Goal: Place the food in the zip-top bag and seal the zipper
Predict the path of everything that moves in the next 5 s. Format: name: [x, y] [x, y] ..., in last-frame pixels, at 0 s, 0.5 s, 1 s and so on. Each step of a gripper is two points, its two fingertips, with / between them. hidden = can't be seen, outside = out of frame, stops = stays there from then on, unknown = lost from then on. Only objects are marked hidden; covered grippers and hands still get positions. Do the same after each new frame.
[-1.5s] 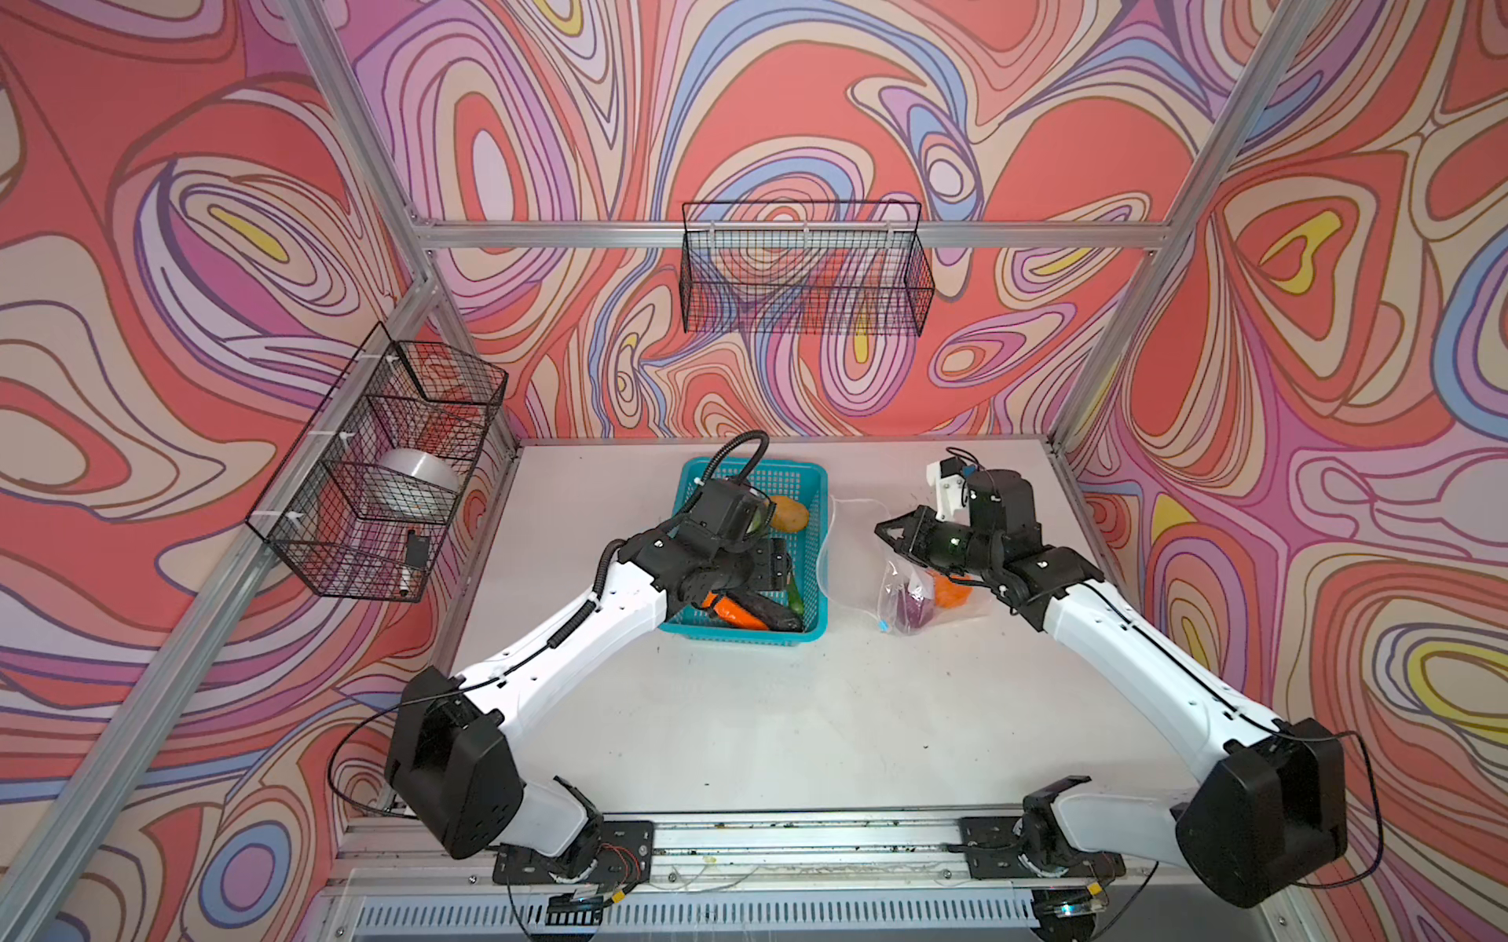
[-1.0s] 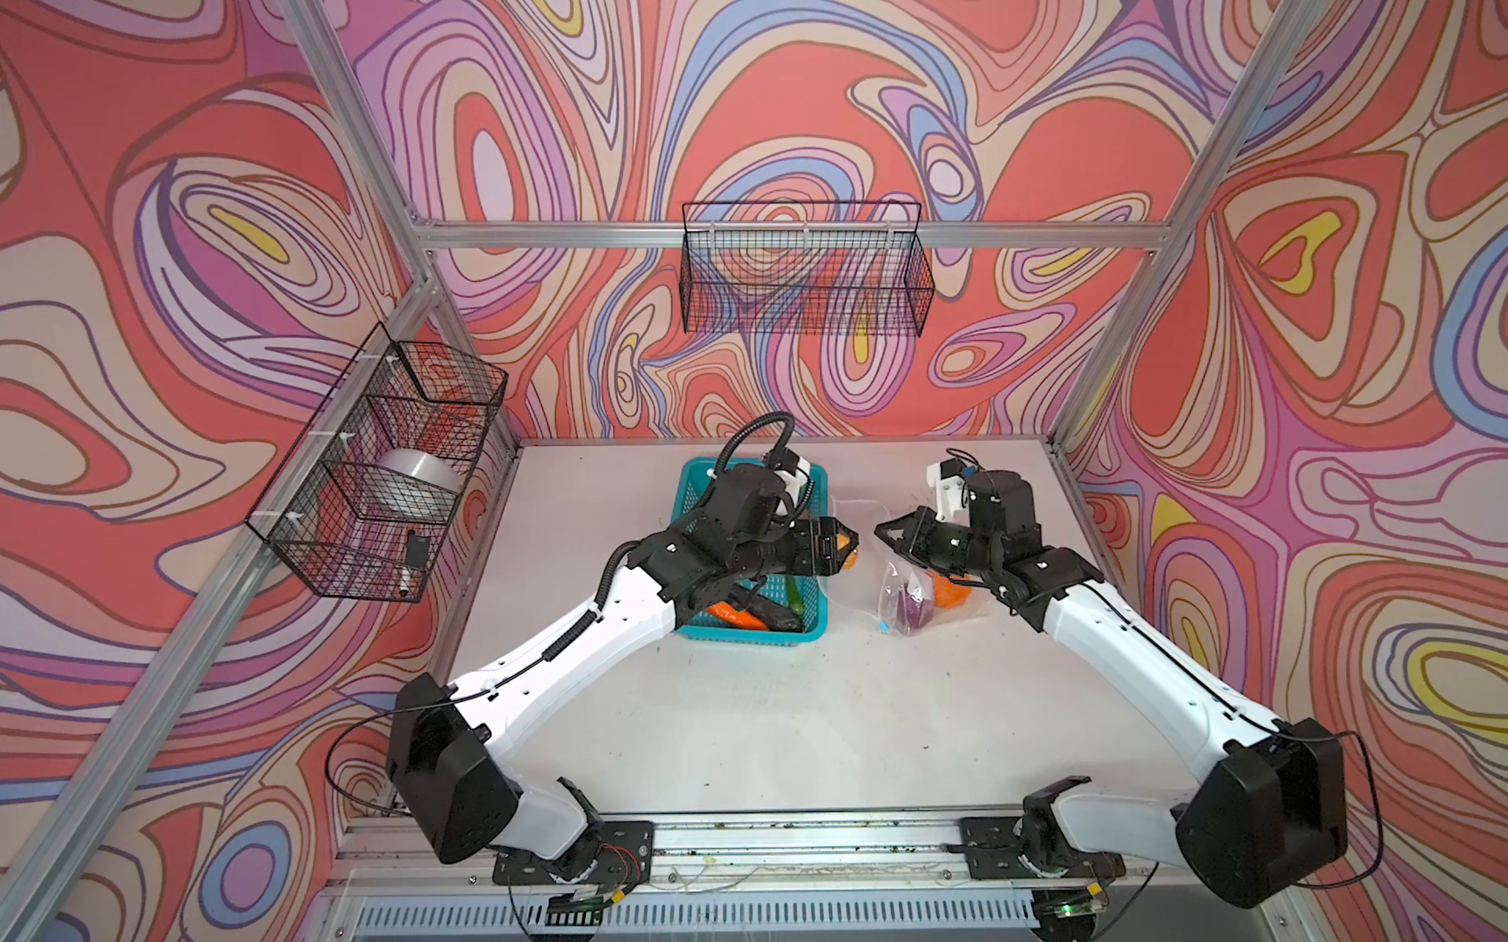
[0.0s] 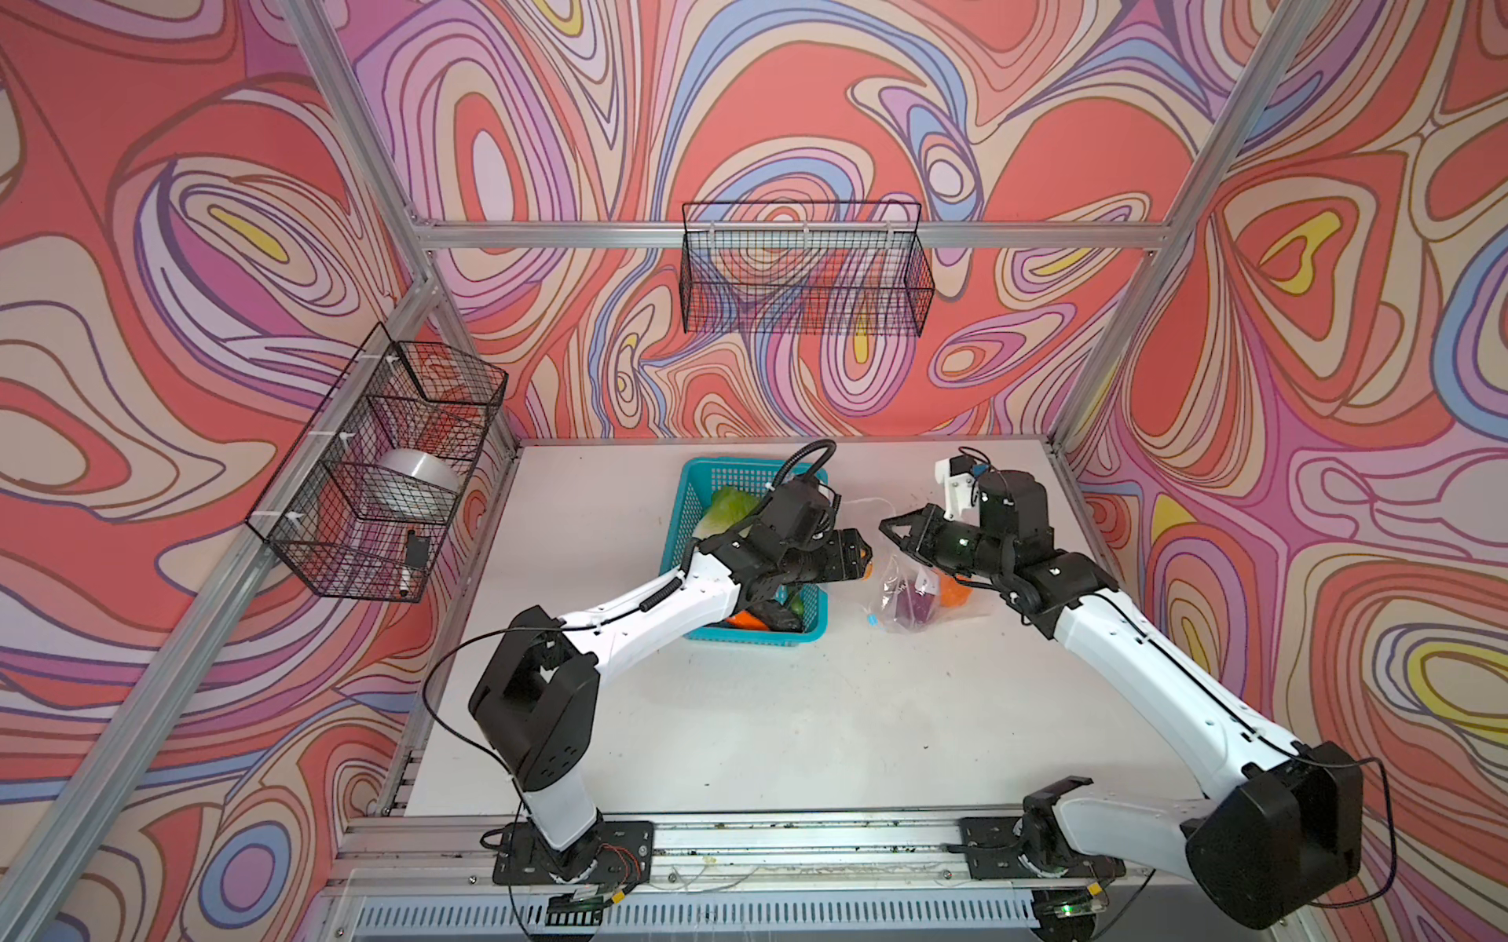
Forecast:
yellow-orange round food: [862, 563] [876, 577] [889, 592] stops
dark eggplant: [766, 610] [766, 610] [766, 610] [766, 610] [766, 610] [766, 612] [766, 612] [763, 612] [770, 602] [804, 576] [837, 550]
robot's left gripper: [828, 559]/[870, 553] [823, 565]/[878, 561] [811, 544]/[869, 539] [724, 566]/[781, 555] [738, 594]/[778, 581] [742, 605]/[779, 591] [752, 605]/[777, 595] [760, 601]/[775, 595] [770, 594]/[786, 587] [769, 565]/[786, 559] [807, 527]/[823, 524]

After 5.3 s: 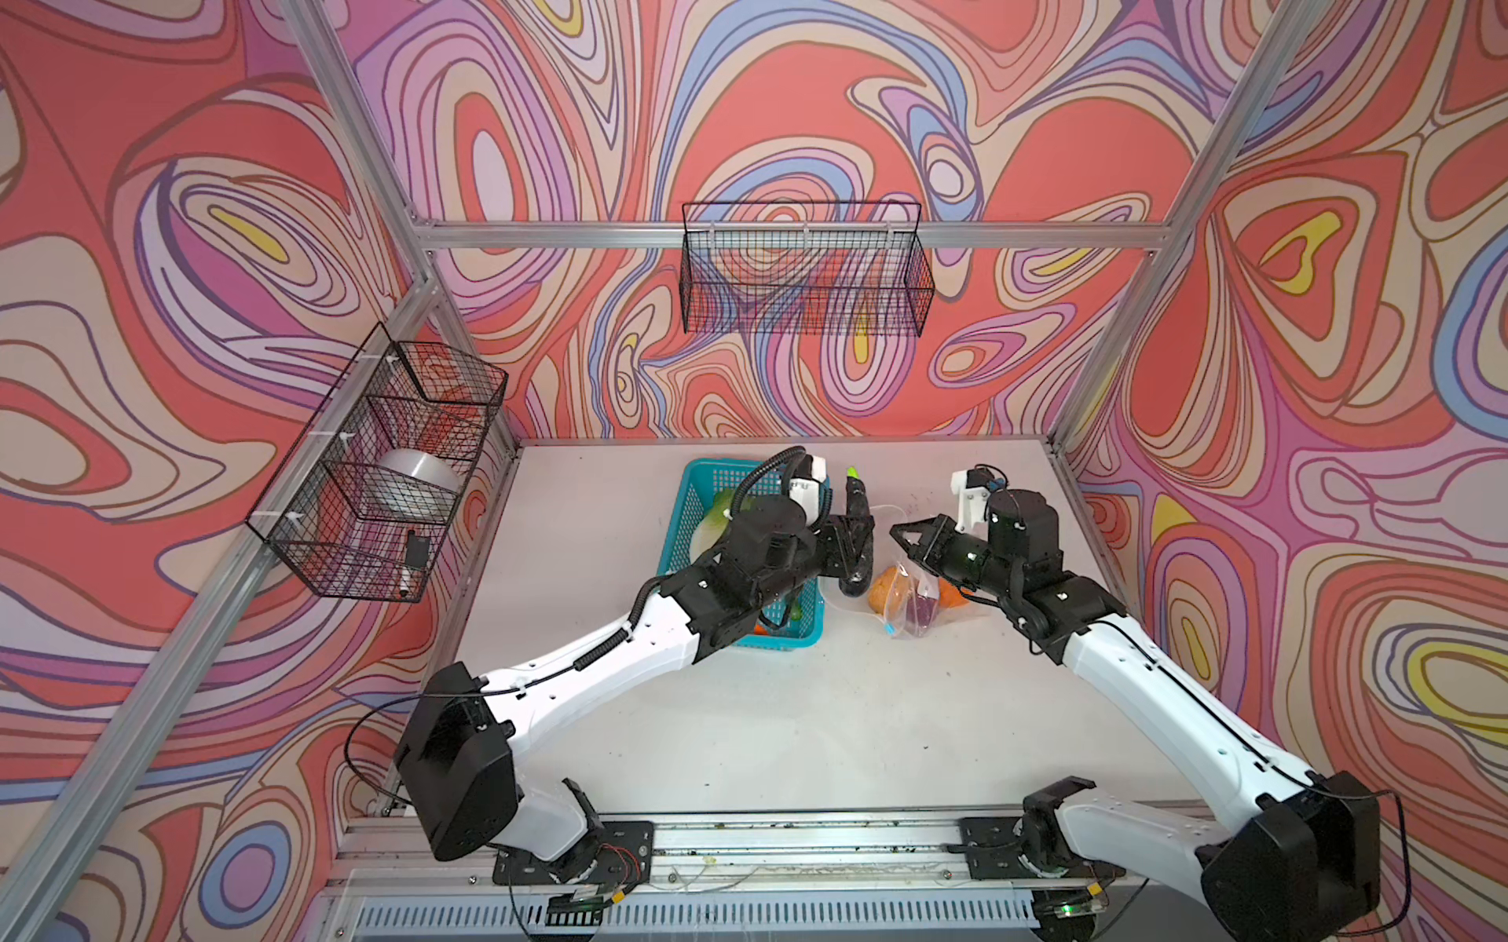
yellow-orange round food: [891, 593] [893, 591] [898, 589] [900, 589] hidden [902, 586] [902, 586] [900, 578] [902, 562] stops
dark eggplant: [858, 535] [860, 530] [879, 544] [883, 559] [884, 563] [881, 563] [881, 563] [880, 556] [895, 565] [914, 584] [906, 587]
purple onion: [919, 605] [921, 605] [926, 603] [926, 603] [926, 603] [926, 603] [926, 603] [905, 597] [887, 595] [893, 603] [892, 607]
bright orange fruit: [950, 591] [952, 591] [954, 591] [954, 591] [954, 591] [954, 591] [954, 591] [930, 586] [911, 576] [921, 572] [920, 590]
robot's left gripper: [854, 520]/[872, 521] [856, 514]/[875, 516] [873, 526]/[893, 529] [881, 552]/[901, 557] [860, 540]/[913, 552] [817, 531]/[862, 533] [832, 584]/[862, 585] [855, 567]/[856, 567] [860, 526]/[861, 526] [852, 520]/[852, 520] [803, 520]/[845, 521]
robot's right gripper: [893, 529]/[894, 529] [897, 525]/[897, 526] [905, 522]/[905, 523] [906, 521]/[907, 522] [908, 522]/[908, 522] [910, 521]/[910, 522] [910, 522]/[910, 522] [919, 521]/[920, 521] [980, 505]/[981, 505] [990, 495]/[991, 496] [965, 500]/[965, 500]

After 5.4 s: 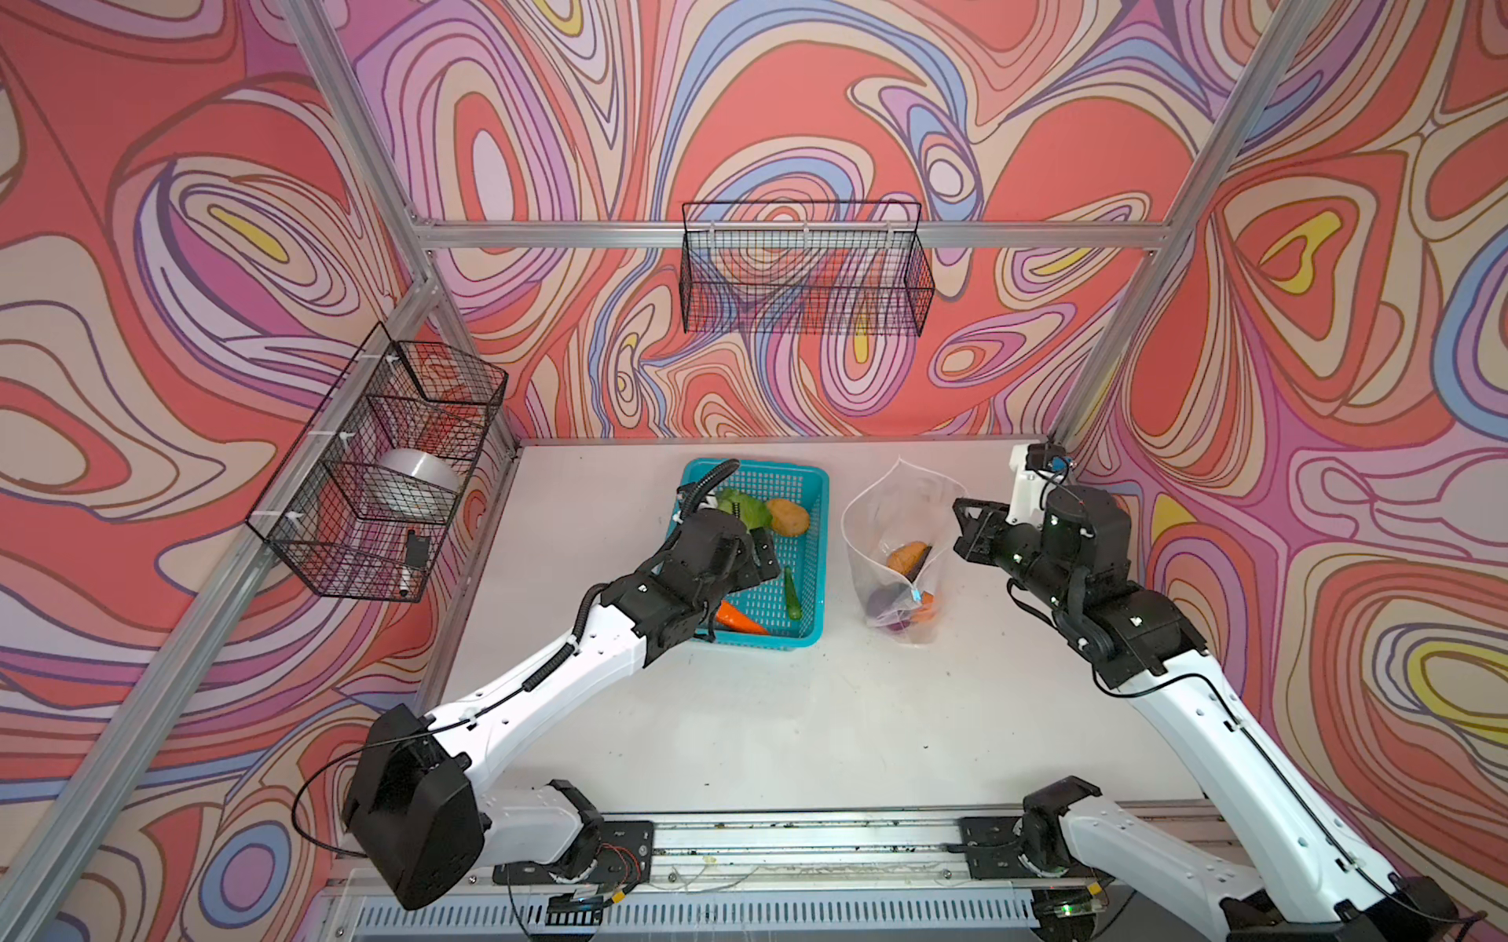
orange carrot with green leaves: [723, 612] [724, 613] [731, 618] [737, 625] [734, 622] [739, 597] [786, 526] [860, 471] [894, 482] [907, 520] [893, 596]
robot's left gripper: [715, 557]/[771, 540] [691, 576]/[738, 544] [703, 606]/[732, 569] [712, 630]/[735, 600] [719, 625]/[731, 610] [712, 590]/[724, 573] [763, 517]/[781, 506] [847, 450]/[872, 449] [902, 475]/[928, 483] [895, 505]/[925, 516] [881, 506]/[934, 529]

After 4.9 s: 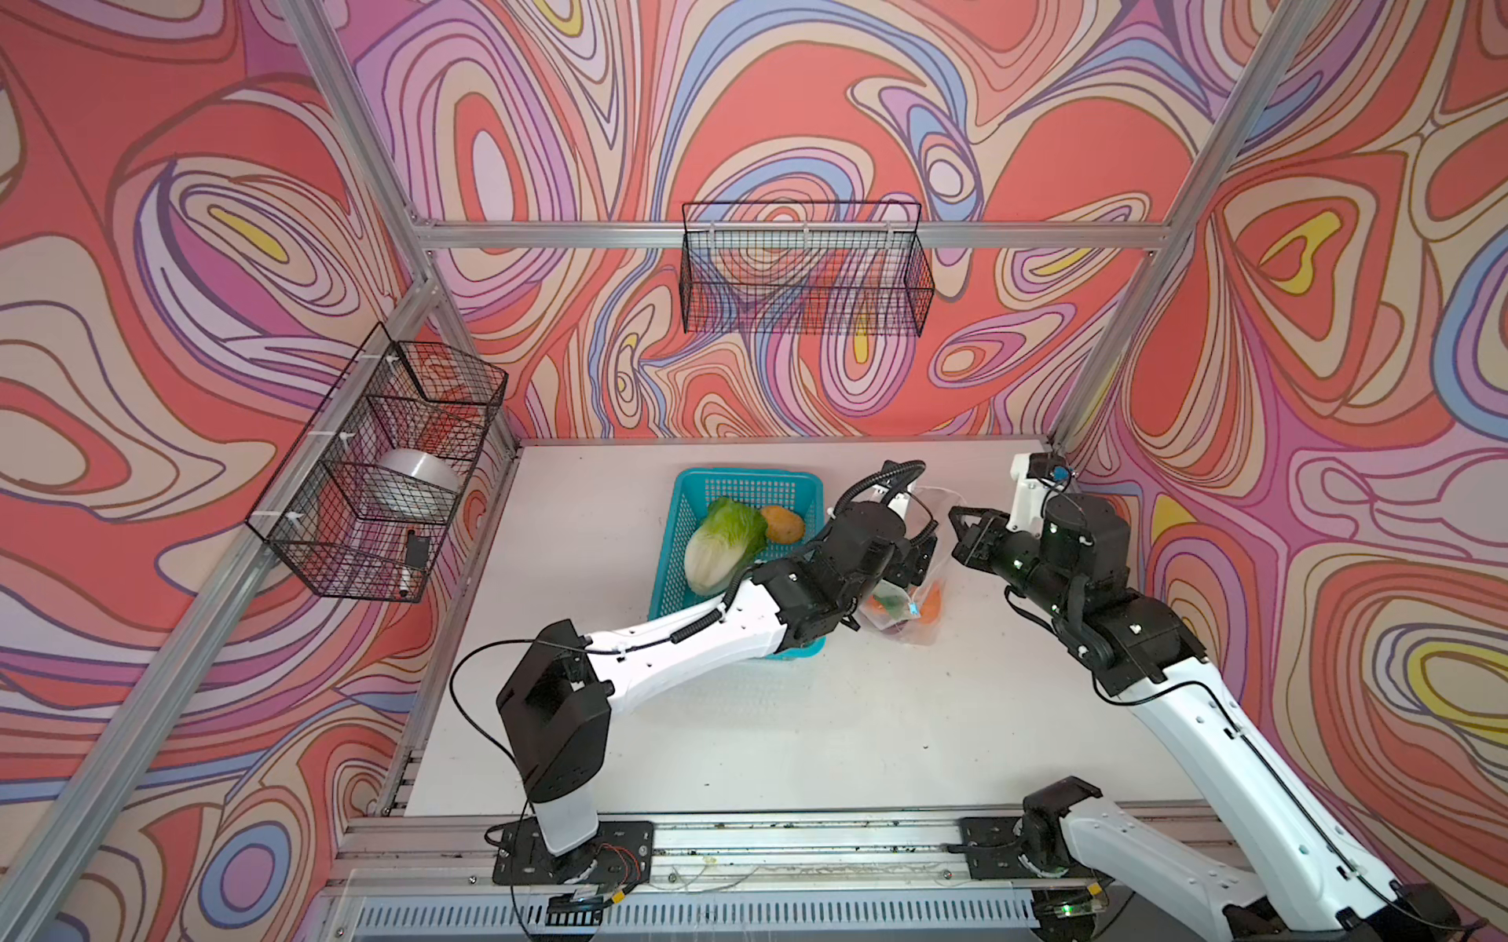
green chili pepper: hidden [792, 601] [792, 601] [792, 601] [792, 601] [784, 599] [775, 590] [787, 567] [843, 538] [884, 526] [896, 546]
robot's left gripper: [881, 508]/[933, 530] [854, 458]/[926, 487] [741, 498]/[800, 501] [747, 556]/[796, 555] [766, 588]/[798, 589] [773, 599]/[793, 600] [774, 597]/[782, 597] [775, 556]/[783, 556] [822, 516]/[831, 517] [900, 503]/[909, 505] [893, 534]/[903, 536]

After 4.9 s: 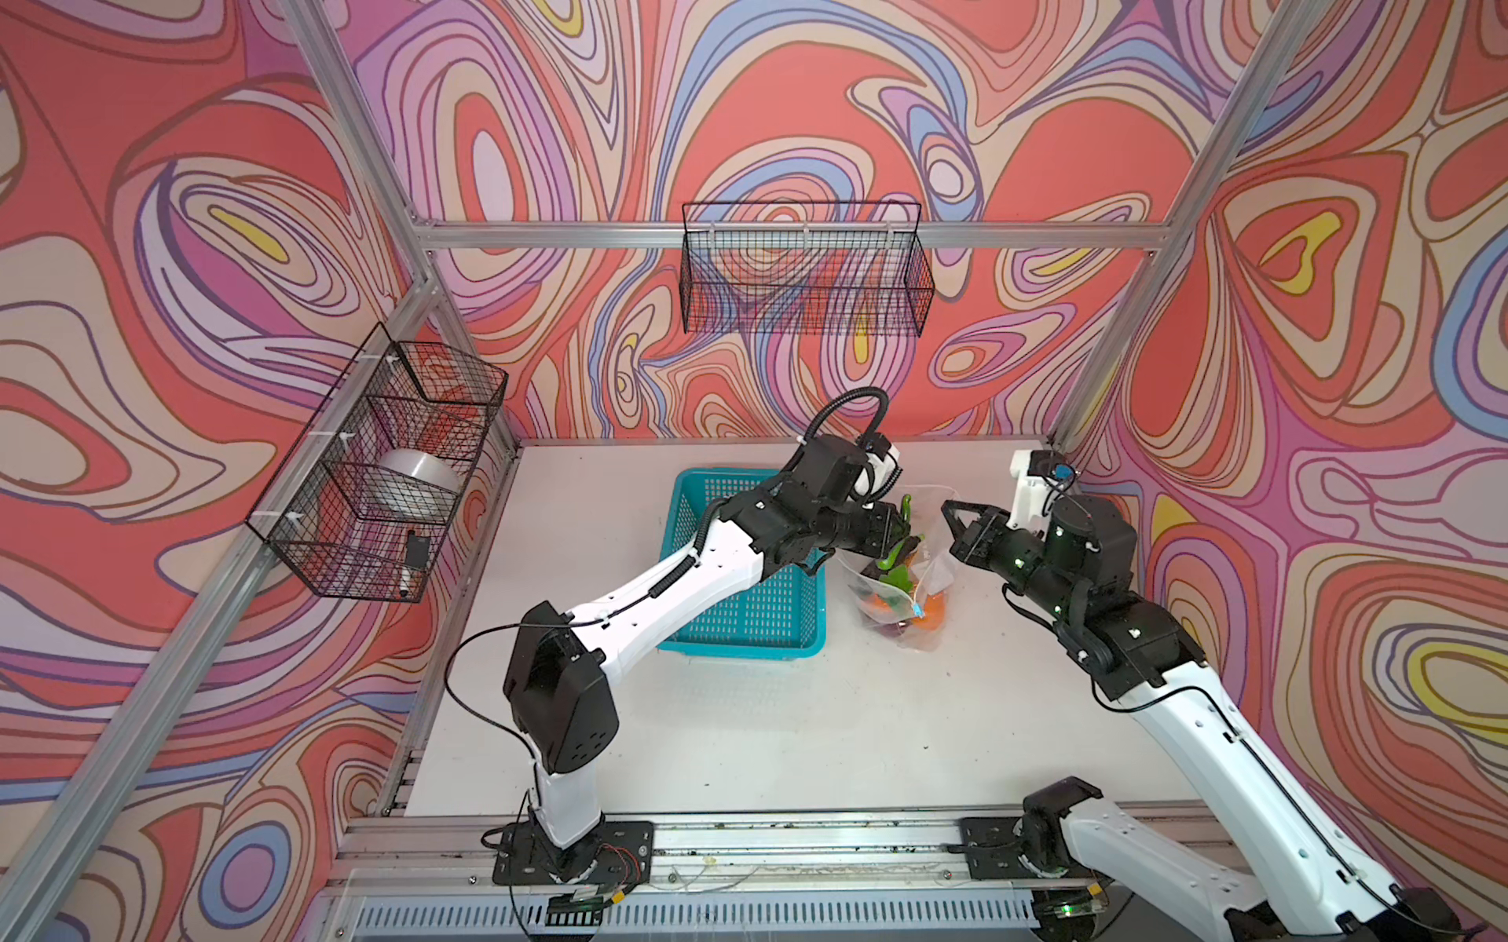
green chili pepper: [898, 537] [891, 584] [884, 589] [891, 591] stops
yellow-brown potato: hidden hidden hidden [782, 525] [782, 525] [782, 525] [785, 528] hidden hidden hidden [782, 466]
robot's left gripper: [900, 529]/[909, 531] [867, 532]/[889, 538] [852, 527]/[890, 536] [790, 488]/[832, 486] [763, 497]/[802, 493] [764, 511]/[800, 505] [763, 524]/[799, 519] [757, 532]/[795, 532] [762, 533]/[786, 534] [769, 510]/[793, 507] [780, 479]/[803, 475]

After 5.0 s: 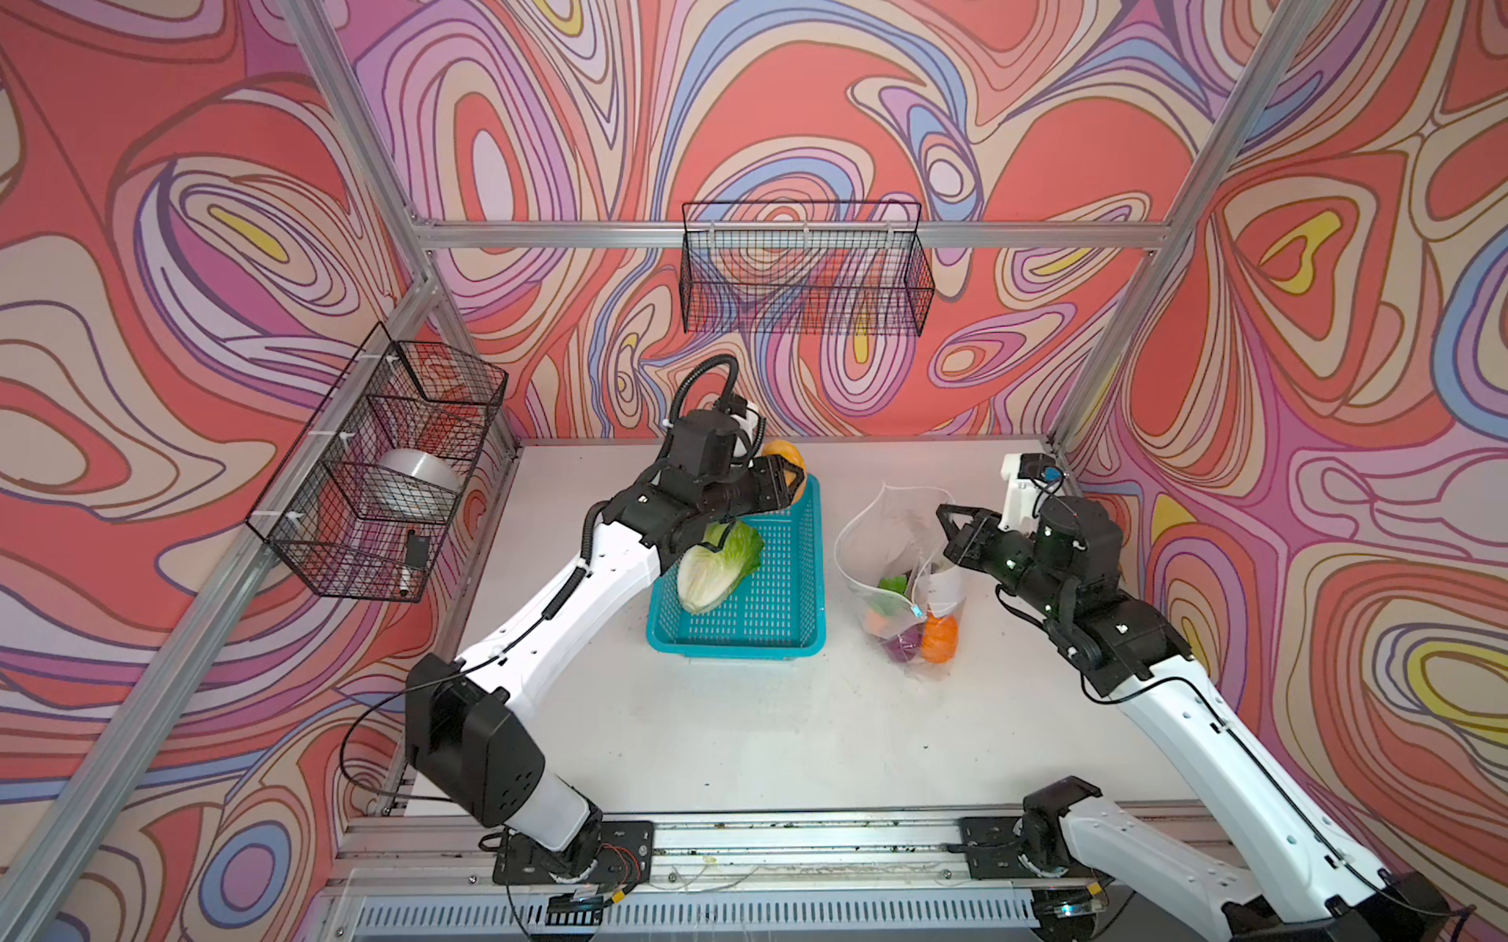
yellow-brown potato: [782, 466] [872, 487] [879, 502] [887, 516] [893, 528] [892, 542] [886, 580] stops
robot's left gripper: [780, 479]/[803, 475] [867, 495]/[889, 500] [882, 538]/[904, 544] [879, 533]/[905, 541] [873, 535]/[901, 544] [874, 532]/[902, 543] [861, 529]/[912, 547] [853, 497]/[914, 516] [793, 506]/[846, 517] [847, 527]/[847, 527] [858, 498]/[858, 498]

